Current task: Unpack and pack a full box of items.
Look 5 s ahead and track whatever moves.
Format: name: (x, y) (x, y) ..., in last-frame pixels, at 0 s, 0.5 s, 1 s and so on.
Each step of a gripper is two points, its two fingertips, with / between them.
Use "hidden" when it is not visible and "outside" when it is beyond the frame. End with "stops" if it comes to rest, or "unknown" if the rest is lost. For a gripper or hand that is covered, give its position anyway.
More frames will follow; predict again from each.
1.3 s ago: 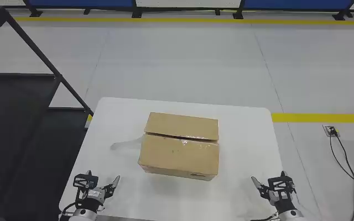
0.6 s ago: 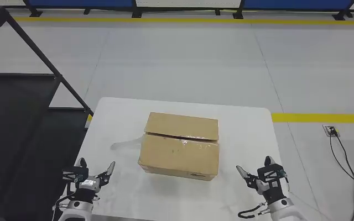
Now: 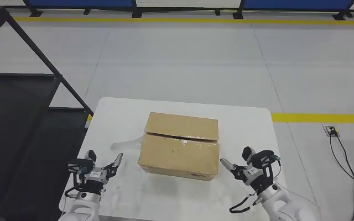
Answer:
brown cardboard box: (179, 146) (179, 146) (179, 146) (179, 147) (178, 152) (178, 156) (178, 158) (178, 158) (178, 157) (179, 156) (179, 153)
robot's left gripper: (88, 151)/(123, 155) (89, 150)/(119, 153) (91, 152)/(121, 155) (92, 151)/(122, 154) (97, 149)/(127, 157) (111, 156)/(138, 174) (118, 160)/(144, 180) (123, 161)/(148, 181) (124, 161)/(150, 181) stops
robot's right gripper: (219, 161)/(246, 148) (215, 149)/(228, 143) (213, 148)/(217, 142) (231, 172)/(221, 154) (231, 197)/(218, 171) (222, 194)/(219, 175) (224, 166)/(221, 159) (227, 151)/(220, 155) (234, 133)/(217, 149) (223, 124)/(213, 144) (219, 101)/(210, 121)

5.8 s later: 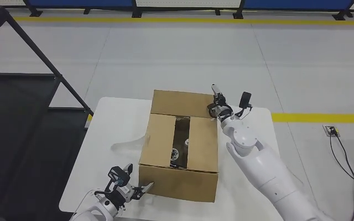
robot's left gripper: (129, 164)/(154, 185) (131, 165)/(155, 187) (122, 160)/(149, 181) (103, 153)/(132, 163) (103, 153)/(132, 163) (99, 153)/(128, 160) (95, 152)/(124, 157) (104, 153)/(133, 159) (112, 154)/(142, 161) (110, 157)/(139, 166) (102, 159)/(134, 171)
robot's right gripper: (213, 84)/(212, 105) (204, 89)/(209, 110) (203, 85)/(203, 105) (200, 101)/(199, 119) (200, 101)/(199, 119) (194, 103)/(194, 120) (185, 107)/(189, 122) (176, 118)/(185, 132) (167, 125)/(180, 137) (158, 128)/(171, 141) (154, 118)/(161, 135)

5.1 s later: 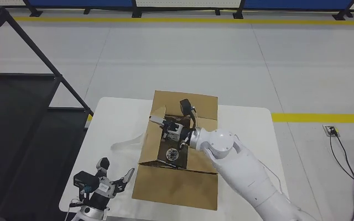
robot's left gripper: (102, 158)/(135, 170) (103, 150)/(137, 164) (88, 148)/(120, 154) (81, 153)/(111, 155) (84, 152)/(114, 155) (61, 141)/(98, 146) (102, 130)/(137, 152) (128, 132)/(159, 156) (147, 137)/(172, 157) (178, 150)/(197, 155) (188, 152)/(205, 154)
robot's right gripper: (151, 116)/(158, 133) (133, 115)/(144, 128) (127, 116)/(139, 128) (131, 119)/(142, 128) (159, 141)/(157, 143) (190, 137)/(181, 138) (234, 143)/(215, 140) (238, 143)/(221, 140) (242, 140)/(226, 138) (275, 145)/(255, 145) (275, 145)/(255, 146)

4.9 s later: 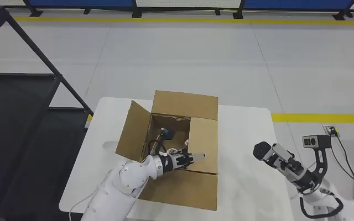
brown cardboard box: (173, 149) (173, 149) (174, 149) (177, 149) (179, 149) stops
robot's left gripper: (187, 154)/(205, 155) (196, 145)/(214, 153) (218, 147)/(239, 161) (229, 157)/(252, 171) (231, 153)/(254, 168) (202, 129)/(222, 148) (126, 126)/(136, 138) (94, 136)/(98, 147) (84, 134)/(78, 138) stops
robot's right gripper: (276, 146)/(255, 146) (279, 143)/(257, 144) (322, 145)/(287, 142) (326, 148)/(291, 145) (323, 143)/(292, 142) (288, 128)/(275, 130) (205, 131)/(225, 127) (186, 135)/(209, 129) (173, 150)/(200, 134) (174, 153)/(199, 137) (182, 143)/(187, 140)

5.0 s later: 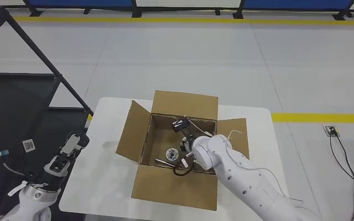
small bottle with white cap: (188, 145) (235, 142) (273, 142) (267, 155) (264, 161) hidden hidden hidden (264, 161) stops
robot's left gripper: (82, 134)/(76, 137) (82, 134)/(76, 137) (82, 134)/(76, 137) (82, 134)/(76, 137) (82, 134)/(76, 137) (82, 134)/(76, 137) (82, 134)/(76, 137) (82, 134)/(76, 137) (72, 134)/(68, 130) (68, 133)/(60, 127) (68, 134)/(61, 129)
robot's right gripper: (182, 143)/(187, 140) (217, 120)/(224, 118) (273, 145)/(281, 146) (266, 158)/(272, 159) (260, 157)/(276, 159) (247, 132)/(283, 134) (196, 125)/(231, 116) (183, 131)/(217, 124) (162, 141)/(192, 127) (157, 154)/(183, 138) (157, 158)/(183, 146)

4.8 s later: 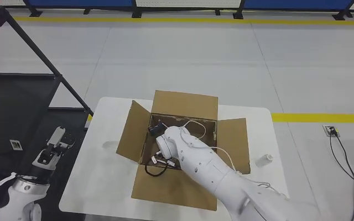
round white perforated part: hidden hidden hidden hidden (232, 136) (249, 158) (260, 172) (262, 175) (263, 178) (260, 177) (256, 175)
robot's right gripper: (155, 158)/(182, 144) (163, 159)/(179, 152) (165, 146)/(177, 142) (162, 137)/(175, 134) (223, 136)/(240, 136) (252, 156)/(268, 159) (249, 172)/(264, 174) (253, 176)/(267, 178) (255, 177)/(269, 180) (254, 174)/(270, 178) (240, 174)/(269, 175)

